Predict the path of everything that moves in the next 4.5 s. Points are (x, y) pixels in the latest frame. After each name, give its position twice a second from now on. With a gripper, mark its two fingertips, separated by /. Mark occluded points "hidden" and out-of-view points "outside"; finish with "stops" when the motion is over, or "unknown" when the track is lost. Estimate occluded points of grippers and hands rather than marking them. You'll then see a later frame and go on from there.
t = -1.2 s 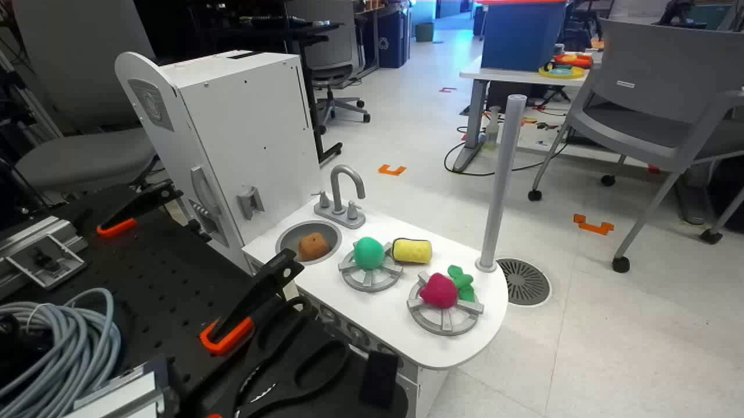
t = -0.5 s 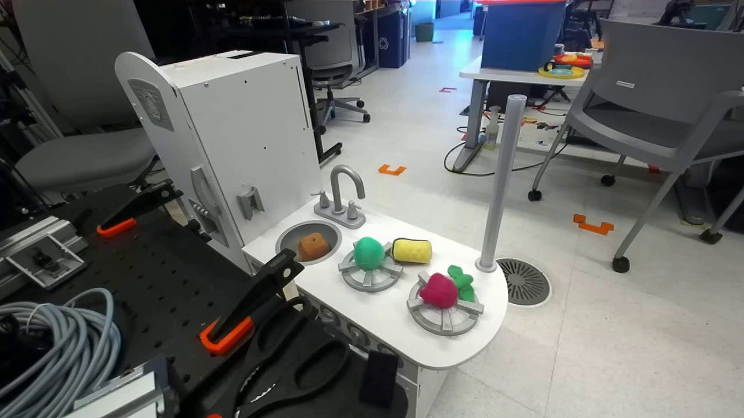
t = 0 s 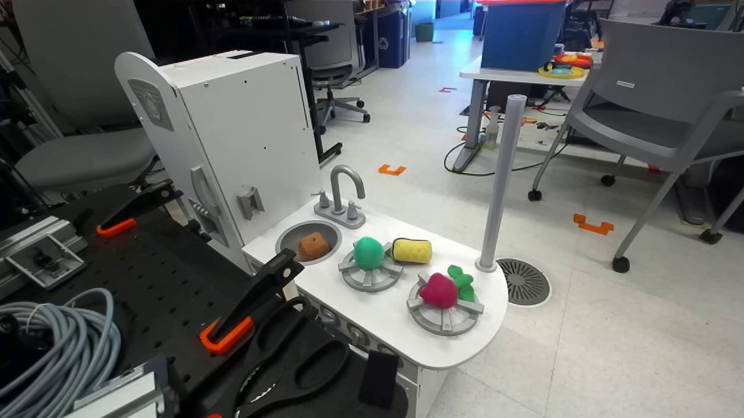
plush red radish with green leaves: (446, 288) (446, 288) (446, 288) (447, 289) (447, 290) (447, 292) (422, 309) (385, 311) (367, 298) (367, 294)
gripper: outside (416, 125)/(364, 111) (441, 222)/(403, 201) (451, 286)/(418, 265) (464, 305)/(438, 289) (453, 305)/(445, 300) (438, 312)/(433, 309) (385, 329)/(380, 326) (373, 300)/(361, 294) (391, 302)/(360, 287)

